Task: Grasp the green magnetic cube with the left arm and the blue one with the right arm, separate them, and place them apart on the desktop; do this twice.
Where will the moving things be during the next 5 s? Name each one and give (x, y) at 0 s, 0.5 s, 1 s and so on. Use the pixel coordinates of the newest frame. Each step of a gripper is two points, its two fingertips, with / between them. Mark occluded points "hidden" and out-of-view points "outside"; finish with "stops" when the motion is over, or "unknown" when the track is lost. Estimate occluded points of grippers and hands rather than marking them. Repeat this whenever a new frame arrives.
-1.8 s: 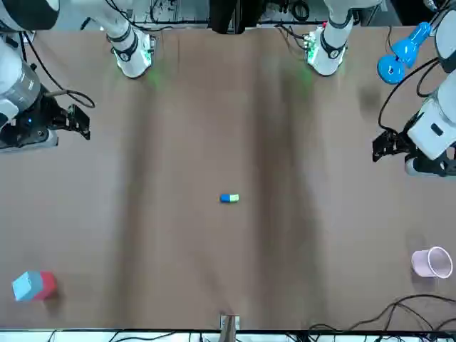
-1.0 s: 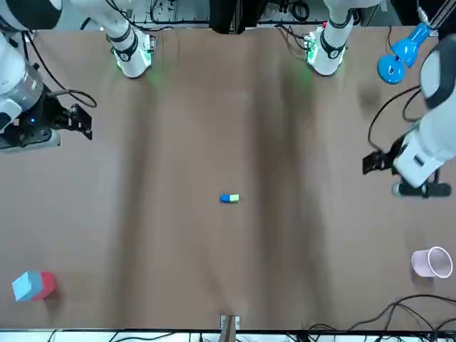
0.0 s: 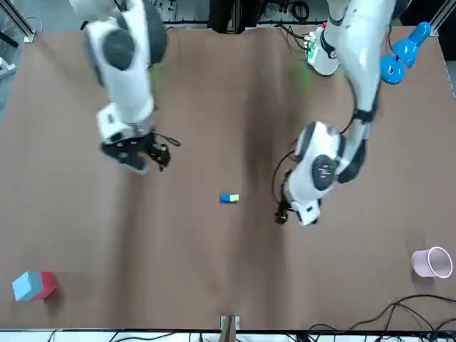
light green magnetic cube: (237, 198) (237, 198) (237, 198) (237, 198) (237, 198) (237, 198) (237, 198) hidden hidden hidden (264, 204)
left gripper: (162, 170)/(166, 161) (195, 178)/(198, 170) (206, 194)/(210, 187) (217, 205)/(221, 196) (221, 208)/(224, 197) (224, 210)/(226, 197) (227, 208)/(227, 196) (227, 205)/(227, 197) stops
right gripper: (280, 224)/(278, 214) (256, 224)/(254, 213) (248, 219)/(247, 204) (244, 214)/(243, 199) (241, 212)/(241, 197) (240, 210)/(239, 195) (240, 208)/(239, 195) (239, 204)/(238, 196) (239, 204)/(238, 196) (243, 205)/(242, 197) (265, 208)/(264, 200)

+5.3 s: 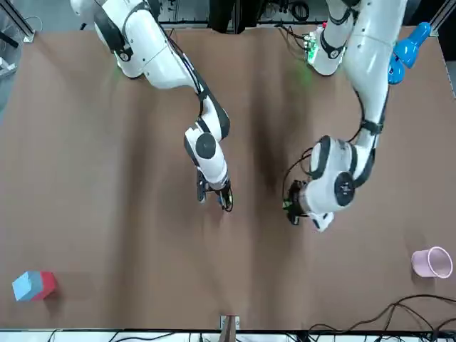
light green magnetic cube: (286, 204) (275, 235) (262, 266) (259, 279) stops
right gripper: (287, 209)/(286, 201) (278, 239)/(274, 233) (265, 270)/(260, 265) (261, 277)/(255, 275) (270, 245)/(262, 242) (273, 226)/(266, 220) (256, 213)/(252, 203) (242, 209)/(240, 197) (240, 215)/(238, 200) (237, 215)/(234, 200) (233, 210)/(232, 199)

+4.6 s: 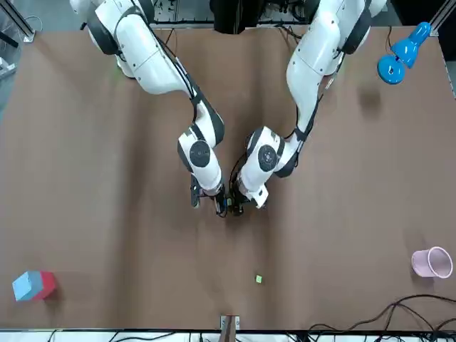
light green magnetic cube: (229, 202) (229, 202) (230, 204) (236, 206) hidden hidden hidden hidden (268, 93) stops
left gripper: (221, 207)/(222, 199) (221, 207)/(222, 199) (221, 208)/(222, 200) (221, 208)/(222, 200) (220, 210)/(221, 199) (218, 214)/(219, 199) (218, 215)/(219, 199) (218, 214)/(219, 199) (217, 214)/(219, 199) (213, 217)/(214, 203) (208, 219)/(210, 205)
right gripper: (236, 214)/(234, 199) (233, 209)/(231, 199) (233, 208)/(231, 200) (239, 210)/(237, 202) (252, 187)/(250, 179) (268, 147)/(266, 140) (270, 117)/(268, 109) (268, 107)/(266, 99) (264, 157)/(262, 145) (258, 207)/(255, 195) (237, 220)/(234, 205)

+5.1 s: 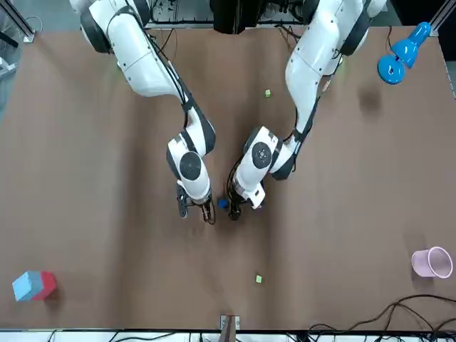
left gripper: (208, 219)/(210, 205) (208, 219)/(210, 205) (208, 219)/(211, 205) (210, 218)/(212, 204) (212, 217)/(214, 202) (212, 216)/(214, 202) (213, 215)/(216, 201) (219, 213)/(221, 200) (222, 210)/(223, 200) (221, 210)/(222, 202) (215, 213)/(217, 206)
right gripper: (234, 219)/(232, 203) (231, 214)/(229, 199) (228, 209)/(227, 198) stops

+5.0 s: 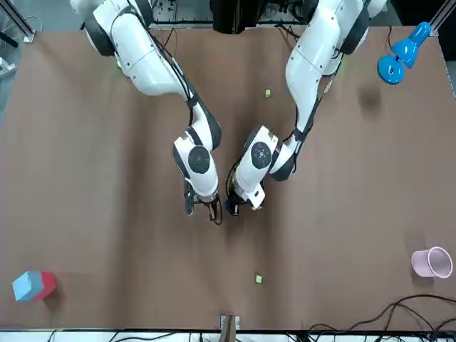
blue magnetic cube: (228, 205) (232, 210) (228, 201) (221, 190) (213, 178) (206, 167) hidden hidden hidden hidden hidden
left gripper: (215, 213)/(217, 206) (210, 197)/(213, 191) (202, 155)/(204, 150) (201, 144)/(204, 138) (200, 133)/(204, 126) (199, 123)/(203, 114) (206, 158)/(209, 149) (206, 173)/(211, 163) (203, 172)/(209, 164) (202, 173)/(206, 167) (190, 212)/(195, 206)
right gripper: (230, 209)/(229, 202) (234, 214)/(233, 207) (230, 206)/(229, 198) (228, 204)/(226, 197) (226, 203)/(224, 195) (224, 201)/(222, 194) (289, 196)/(283, 189) (345, 175)/(340, 167) (373, 160)/(370, 152) (388, 150)/(385, 142) (385, 155)/(383, 146)

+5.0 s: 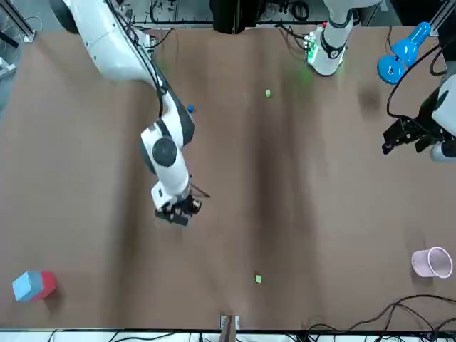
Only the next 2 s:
left gripper: (190, 212)/(195, 206) (183, 244)/(187, 239) (178, 260)/(182, 252) (177, 259)/(183, 247) (149, 212)/(153, 201)

